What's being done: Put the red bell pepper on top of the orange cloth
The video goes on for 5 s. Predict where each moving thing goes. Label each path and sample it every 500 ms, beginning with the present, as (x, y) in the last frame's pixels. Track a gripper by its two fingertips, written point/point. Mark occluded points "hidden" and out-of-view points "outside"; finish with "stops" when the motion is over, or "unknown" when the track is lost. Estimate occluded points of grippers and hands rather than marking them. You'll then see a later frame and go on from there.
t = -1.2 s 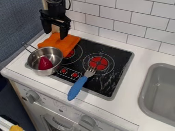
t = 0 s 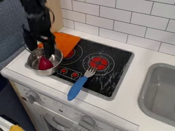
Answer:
red bell pepper: (45, 64) (45, 64) (44, 65) (41, 66) (39, 67) (39, 67) (39, 62) (44, 48) (52, 34) (56, 42) (57, 43)
small steel pot: (45, 60) (45, 61) (45, 61) (44, 62) (44, 63) (43, 64) stops
black robot gripper: (33, 50)/(48, 58) (34, 56)/(49, 64) (35, 60)/(50, 67) (37, 60)/(50, 66) (36, 61)/(48, 66) (31, 64)/(46, 70) (33, 61)/(47, 67) (38, 48)/(52, 52) (47, 35)/(59, 39) (48, 40)/(62, 44) (48, 33)/(63, 38)

